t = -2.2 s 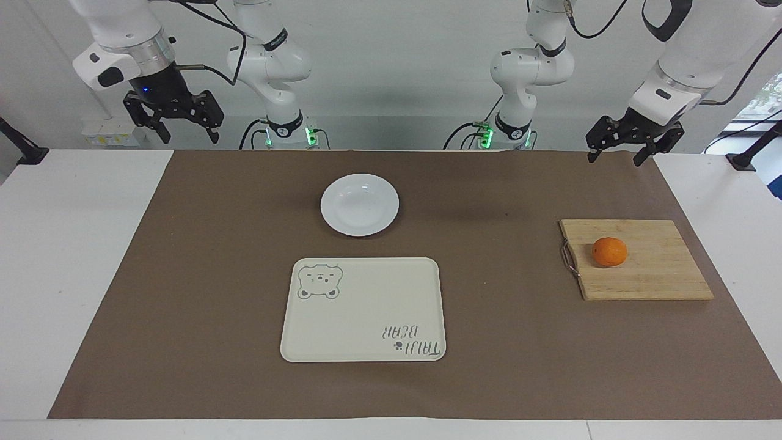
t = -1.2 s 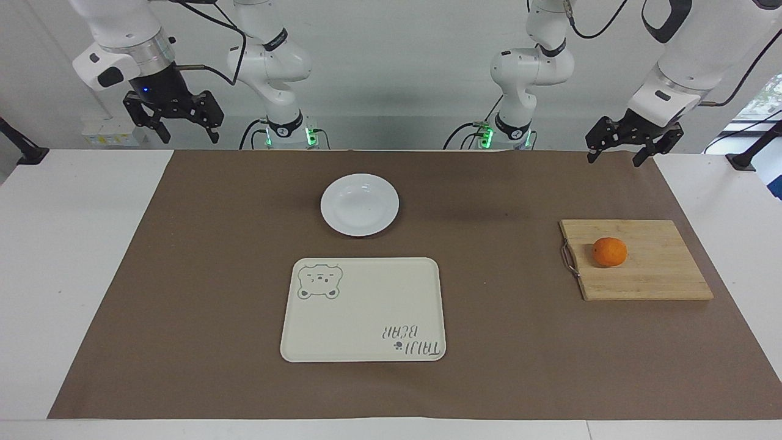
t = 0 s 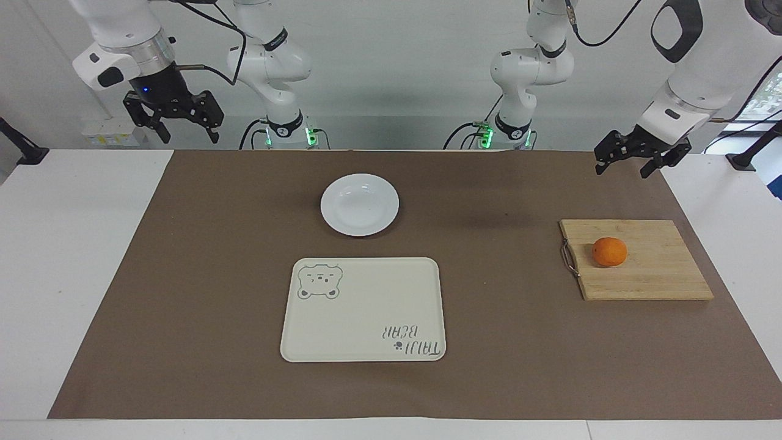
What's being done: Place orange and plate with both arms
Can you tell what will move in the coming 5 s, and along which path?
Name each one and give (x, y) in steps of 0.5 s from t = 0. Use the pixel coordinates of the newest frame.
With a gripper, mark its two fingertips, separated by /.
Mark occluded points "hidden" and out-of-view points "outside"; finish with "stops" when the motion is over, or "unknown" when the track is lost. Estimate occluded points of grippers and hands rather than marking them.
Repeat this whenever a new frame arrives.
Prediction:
orange: (610, 252) (610, 252) (610, 252) (610, 252) (610, 252) (610, 252) (615, 252) (616, 251) (573, 248) (493, 235) (430, 212)
robot's left gripper: (613, 179)/(655, 182) (631, 198)/(673, 203) (633, 231)/(673, 235) (613, 251)/(650, 254) (602, 251)/(636, 253) (598, 254)/(626, 253) (607, 255)/(634, 253) (617, 249)/(645, 247) (560, 254)/(588, 249) (480, 242)/(507, 236) (403, 214)/(429, 208)

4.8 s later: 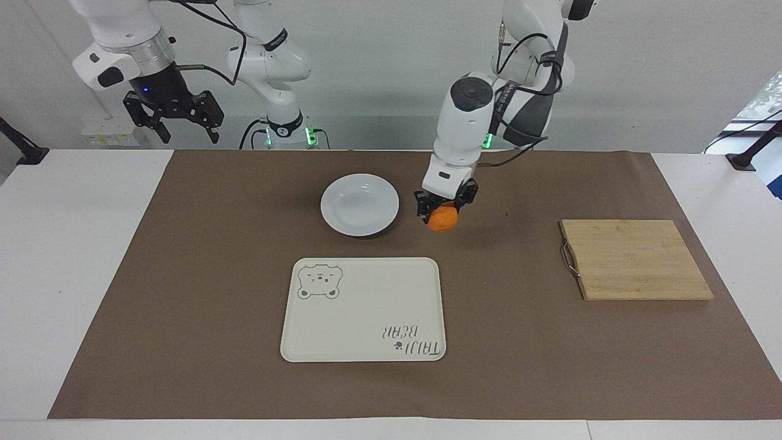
orange: (442, 216) (410, 205) (375, 195) (365, 199) (363, 205) stops
robot's left gripper: (429, 224)/(455, 217) (369, 199)/(395, 194) (354, 202)/(379, 198) (348, 209)/(371, 204) (348, 211)/(373, 206) (358, 216)/(389, 210) (425, 247)/(457, 241) (515, 267)/(549, 264) (575, 233)/(612, 234) (595, 179)/(638, 181) (597, 172)/(640, 174)
robot's right gripper: (169, 139)/(214, 140) (169, 139)/(214, 140) (169, 139)/(214, 140) (169, 139)/(214, 140) (169, 139)/(214, 140) (169, 139)/(214, 140) (169, 139)/(214, 140) (166, 138)/(212, 138) (206, 163)/(244, 155) (244, 190)/(275, 176) (284, 213)/(307, 200)

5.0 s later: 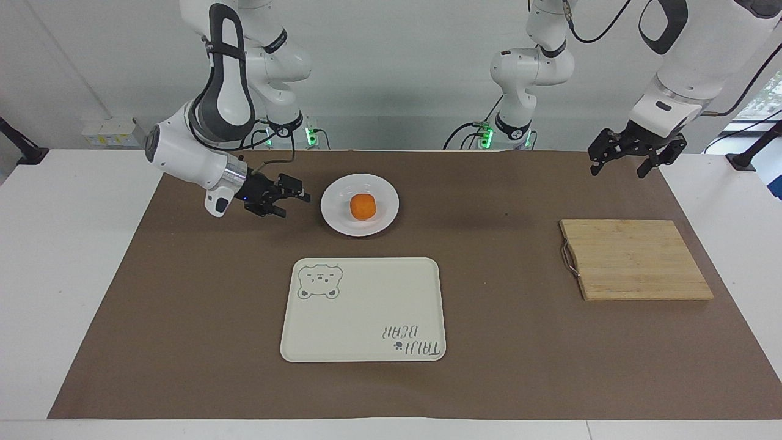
orange: (363, 207) (363, 207) (363, 207) (363, 207) (364, 207) (370, 213) (372, 217) (372, 225) (372, 250) (369, 272) (366, 296)
white plate: (359, 204) (359, 204) (359, 204) (359, 204) (360, 204) (364, 205) (365, 212) (367, 222) (369, 244) (365, 266) (363, 289)
robot's right gripper: (286, 214)/(308, 200) (306, 220)/(323, 204) (321, 219)/(336, 204) (327, 215)/(341, 200) (331, 214)/(338, 208) (335, 212)/(335, 211) (335, 217)/(336, 216) (336, 225)/(337, 224) (335, 248)/(336, 247) (327, 276)/(327, 275) (326, 300)/(327, 300)

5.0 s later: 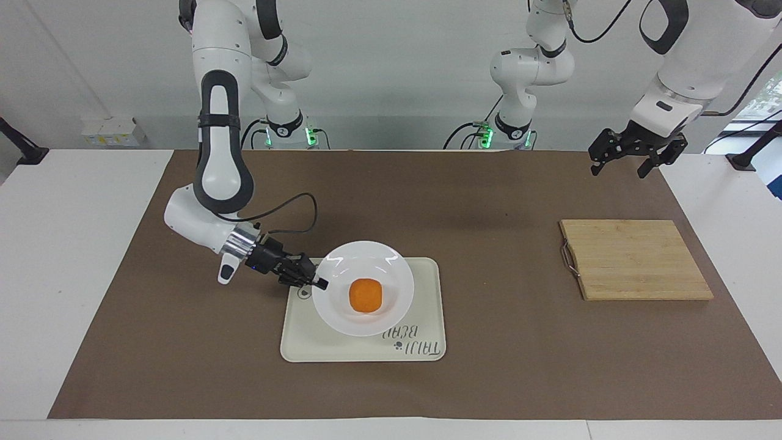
orange: (365, 295) (371, 310) (375, 306) stops
robot's right gripper: (326, 299)/(327, 298) (333, 301)/(334, 301) (335, 298)/(336, 298) (334, 297)/(336, 296) (322, 299)/(337, 291) (305, 293)/(327, 283) (259, 285)/(291, 276) (216, 259)/(255, 254) (182, 219)/(225, 217) (161, 171)/(208, 169) (165, 148)/(210, 149)

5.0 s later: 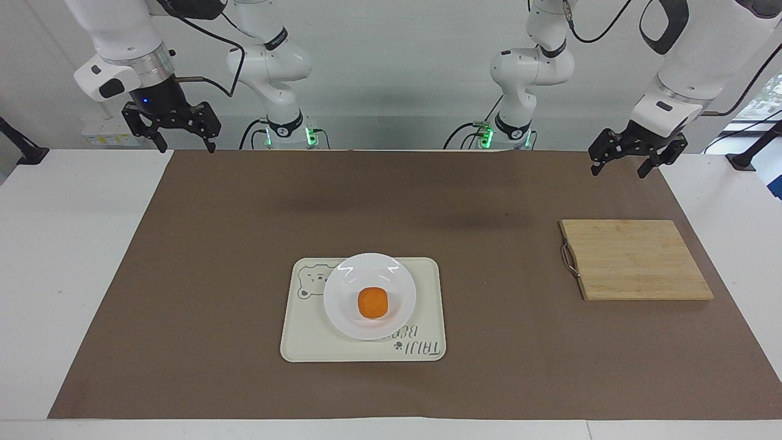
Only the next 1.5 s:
robot's right gripper: (165, 149)/(211, 149) (167, 148)/(213, 147) (163, 130)/(210, 128) (166, 131)/(213, 129)

